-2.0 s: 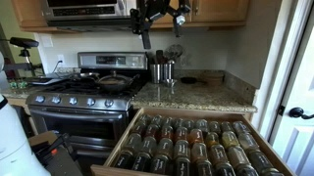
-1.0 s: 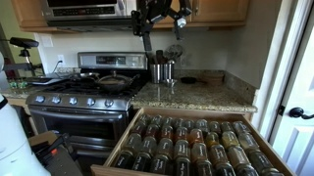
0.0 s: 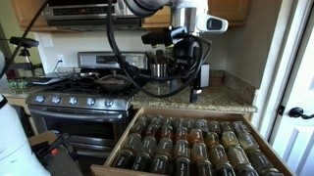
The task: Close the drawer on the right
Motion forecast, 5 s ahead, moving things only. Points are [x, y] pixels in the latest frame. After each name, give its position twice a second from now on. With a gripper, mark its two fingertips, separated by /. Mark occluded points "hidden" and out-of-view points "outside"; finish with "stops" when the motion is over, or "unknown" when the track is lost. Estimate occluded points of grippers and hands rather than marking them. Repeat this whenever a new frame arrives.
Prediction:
gripper: [194, 101]/[175, 92] [199, 107]/[180, 98] [194, 117]/[178, 106] [197, 137]/[184, 121] [203, 157]/[192, 137] [205, 170]/[195, 148] [202, 174]/[194, 153] outside/[194, 168] outside/[197, 164] outside/[198, 165] outside/[197, 161]

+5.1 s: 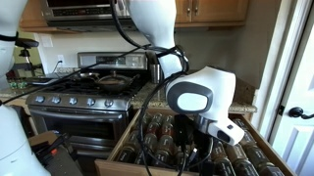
wooden spice drawer: [193, 147] [193, 142] [194, 137] [194, 133] stops
gripper: outside/[197, 159] [199, 154]/[194, 139] [199, 136]/[194, 124] [202, 141]/[196, 128] [209, 153]/[201, 137] [205, 154]/[198, 137] [200, 147]/[195, 131] [196, 135]/[193, 126] [195, 134]/[193, 127] [195, 138]/[192, 125] [195, 139]/[192, 127]

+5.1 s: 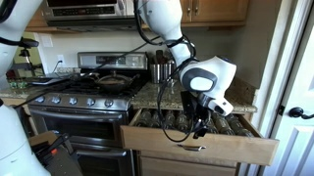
wooden spice drawer: [194, 133] [194, 132] [194, 132] [193, 128] stops
gripper: [196, 139]/[193, 127] [196, 138]/[193, 127] [196, 133]/[193, 124] [194, 124]/[191, 116] [193, 119]/[190, 111] [196, 128]/[191, 117] [196, 130]/[191, 120] [196, 130]/[191, 120] [199, 133]/[196, 121] [198, 135]/[197, 127] [194, 132]/[194, 130]

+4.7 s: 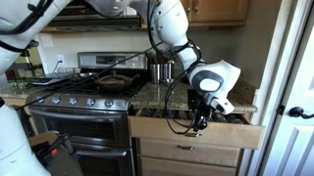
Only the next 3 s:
gripper: [196, 132]/[195, 127] [194, 130]/[194, 130] [193, 128]/[193, 128] [192, 123]/[192, 123] [193, 119]/[193, 119] [196, 121]/[195, 116] [195, 125]/[192, 113]

